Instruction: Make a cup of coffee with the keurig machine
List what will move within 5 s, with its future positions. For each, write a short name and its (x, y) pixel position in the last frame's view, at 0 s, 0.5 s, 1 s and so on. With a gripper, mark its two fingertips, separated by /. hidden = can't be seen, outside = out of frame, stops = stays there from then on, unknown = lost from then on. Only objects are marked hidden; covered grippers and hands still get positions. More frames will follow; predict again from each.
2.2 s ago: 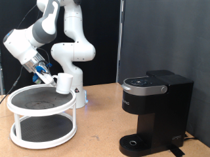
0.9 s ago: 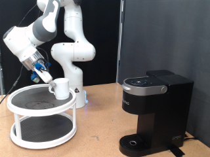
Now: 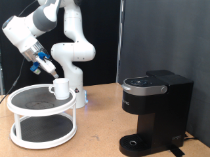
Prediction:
white mug: (61, 89) (61, 89) (61, 89) (61, 89) (61, 89) (61, 88) (62, 86) (64, 80) (65, 73) (76, 78) (90, 85)
gripper: (53, 75)/(56, 78) (49, 71)/(54, 74) (47, 76)/(52, 80) (49, 81)/(55, 86) (50, 84)/(55, 89) (52, 87)/(54, 88) (53, 88)/(53, 88) (55, 82)/(56, 82) (57, 72)/(57, 72) (65, 76)/(65, 76) (82, 83)/(82, 83)

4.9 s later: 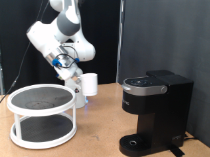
white mug: (89, 84) (97, 87) (97, 93) (100, 105) (104, 113) (109, 120) (117, 122) (126, 125) (130, 128) (133, 133) (133, 135)
gripper: (79, 82)/(79, 82) (88, 84)/(88, 84) (89, 90)/(89, 90) (91, 101)/(91, 101) (95, 109)/(95, 109) (99, 116)/(99, 116) (108, 117)/(108, 118) (116, 120)/(116, 120) (121, 123)/(121, 123) (124, 125)/(124, 125) (123, 124)/(124, 128)

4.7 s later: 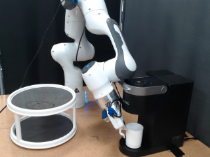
gripper: (124, 125)/(124, 126) (123, 123)/(124, 129) (116, 115)/(119, 123) (108, 107)/(112, 115) (109, 102)/(113, 109) (114, 87)/(115, 94) (115, 84)/(114, 93) (119, 69)/(117, 78) (120, 54)/(119, 62) (120, 44)/(118, 51) (123, 43)/(123, 44)

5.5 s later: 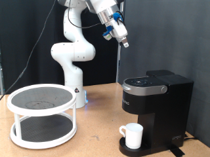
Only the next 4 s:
gripper: (123, 45)/(126, 46) (126, 44)/(133, 46) (130, 43)/(139, 49) (135, 46)/(144, 53) (135, 54)/(144, 62) (135, 66)/(138, 69) (136, 73)/(136, 73) (136, 77)/(136, 77) (136, 80)/(136, 80)

